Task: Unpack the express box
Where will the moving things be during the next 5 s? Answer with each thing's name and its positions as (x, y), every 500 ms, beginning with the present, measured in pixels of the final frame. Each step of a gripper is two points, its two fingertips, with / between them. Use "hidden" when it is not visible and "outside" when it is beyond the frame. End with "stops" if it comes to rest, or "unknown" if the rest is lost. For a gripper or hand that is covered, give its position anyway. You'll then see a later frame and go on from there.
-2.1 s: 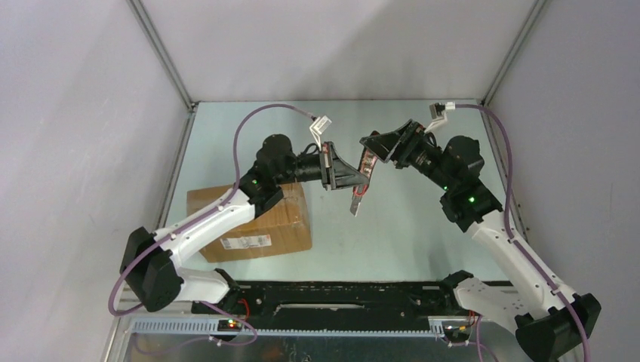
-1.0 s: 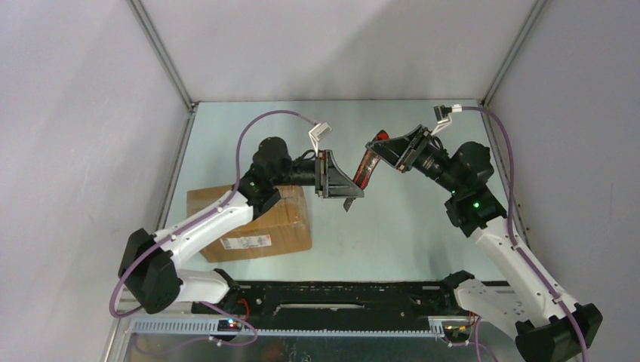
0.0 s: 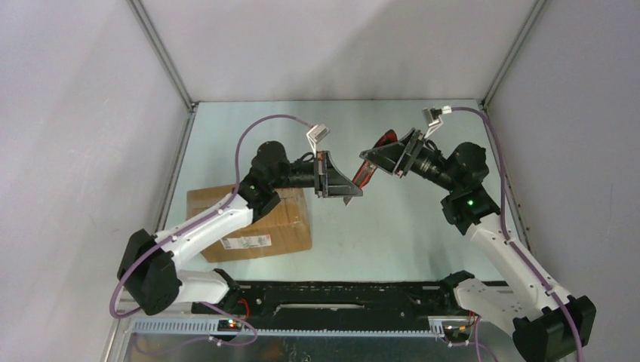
red utility knife: (372, 164) (376, 163) (376, 163) (376, 163) (369, 156) (344, 165) (341, 167) (337, 173) (339, 171) (336, 166) (331, 166)
robot's left gripper: (362, 191)/(362, 191) (363, 192)/(363, 192) (363, 194)/(363, 194) (363, 193)/(363, 193) (296, 177)/(317, 183) (240, 196)/(270, 209) (266, 198)/(279, 229) (275, 192)/(285, 223) stops
robot's right gripper: (362, 152)/(366, 152) (355, 171)/(357, 168) (354, 172)/(356, 169) (353, 172)/(355, 170) (350, 155)/(351, 157) (328, 160)/(330, 163) (326, 162)/(327, 165) (322, 167)/(322, 170) (327, 165)/(328, 168) (322, 158)/(323, 161) (319, 159)/(320, 163)

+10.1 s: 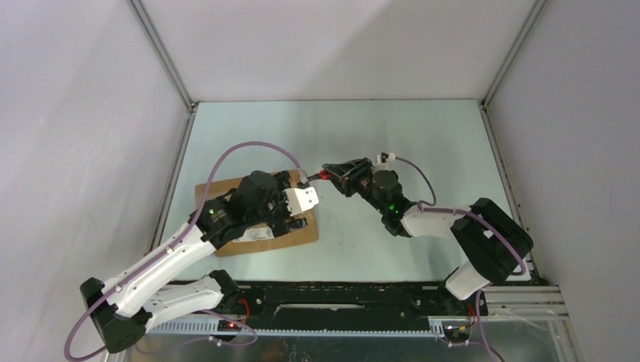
brown cardboard box: (258, 213) (258, 213) (258, 214) (258, 215) (258, 218) (257, 221) (257, 220) (261, 214) (266, 219) (279, 235) (263, 233)
red utility knife: (337, 172) (336, 174) (334, 177) (335, 179) (337, 181) (335, 183) (333, 185) (344, 191) (361, 211) (364, 215) (360, 220)
robot's left gripper: (283, 189)/(294, 218) (283, 189)/(294, 219) (283, 191)/(294, 221) (284, 191)/(295, 221) (291, 206)/(296, 228) (291, 206)/(297, 229) (289, 203)/(297, 224) (295, 194)/(303, 215) (298, 204)/(304, 227) (314, 223)/(315, 248) (289, 216)/(296, 240)
robot's right gripper: (324, 165)/(325, 168) (323, 168)/(323, 172) (322, 172)/(322, 176) (319, 173)/(319, 177) (322, 180)/(323, 183) (322, 181)/(323, 184) (317, 180)/(318, 183) (324, 194)/(324, 194) (347, 185)/(349, 187) (356, 193)/(374, 194) (347, 217)/(366, 212)

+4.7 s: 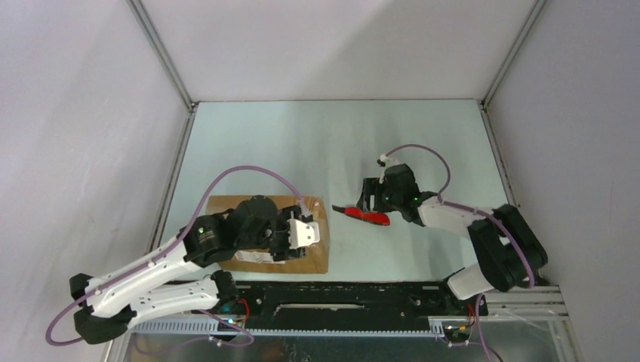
red utility knife: (364, 215) (356, 224) (361, 225) (365, 207) (358, 206) (349, 210) (345, 212) (350, 210) (361, 208) (363, 213) (358, 222)
robot's left gripper: (301, 222)/(303, 247) (282, 211)/(294, 234) (284, 203)/(303, 231) (297, 171)/(321, 186) (323, 177)/(343, 173) (331, 176)/(336, 173) (325, 180)/(325, 180) (326, 185)/(326, 185) (313, 188)/(340, 175) (245, 237)/(275, 226) (237, 256)/(263, 241)
robot's right gripper: (357, 204)/(376, 202) (344, 230)/(364, 223) (353, 220)/(356, 219) (363, 201)/(370, 200) (351, 206)/(357, 203) (344, 205)/(350, 201) (329, 212)/(345, 197) (335, 209)/(343, 201) (350, 198)/(356, 193) (347, 199)/(348, 198) (342, 205)/(344, 204)

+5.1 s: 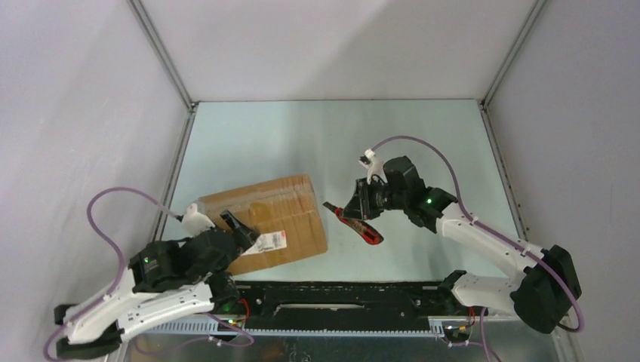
brown cardboard box: (265, 224) (257, 217) (248, 209) (247, 209) (246, 209) (248, 207) (253, 205) stops
red utility knife: (356, 225) (342, 241) (328, 258) (339, 248) (347, 238) (344, 237) (334, 235) (330, 236) (333, 240) stops
robot's left gripper: (234, 250)/(257, 232) (238, 239)/(260, 222) (229, 224)/(252, 205) (236, 228)/(255, 203) (241, 226)/(249, 195) (245, 222)/(251, 193) (251, 221)/(257, 202) stops
robot's right gripper: (342, 214)/(344, 213) (324, 240)/(326, 239) (314, 248)/(316, 247) (325, 236)/(327, 235) (334, 226)/(336, 225) (330, 225)/(332, 224) (312, 217)/(313, 218) (315, 222)/(316, 223) (319, 228)/(320, 229) stops

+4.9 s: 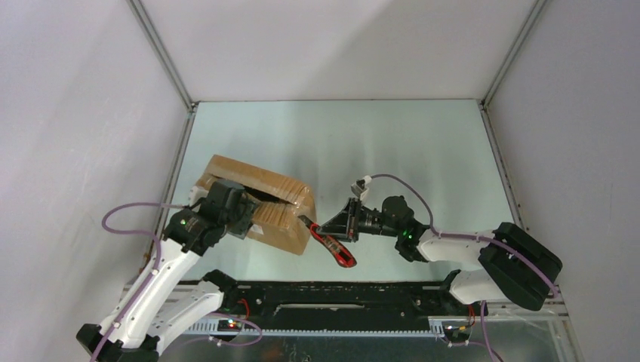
red utility knife: (330, 243) (331, 241) (330, 240) (329, 240) (325, 243) (321, 247) (330, 248) (339, 243) (342, 239) (341, 240) (340, 232)
robot's left gripper: (252, 222)/(258, 205) (252, 222)/(258, 206) (252, 222)/(258, 206) (252, 222)/(258, 206) (252, 222)/(258, 206) (252, 222)/(259, 206) (246, 221)/(267, 198) (262, 207)/(286, 200) (314, 203)/(323, 203) (321, 211)/(322, 211) (324, 214)/(324, 214)
robot's right gripper: (317, 229)/(318, 230) (318, 226)/(319, 227) (317, 227)/(317, 228) (316, 225)/(317, 226) (315, 226)/(315, 227) (309, 235)/(309, 236) (320, 232)/(321, 233) (330, 235)/(331, 235) (327, 229)/(328, 228) (325, 228)/(326, 227) (325, 223)/(326, 222)

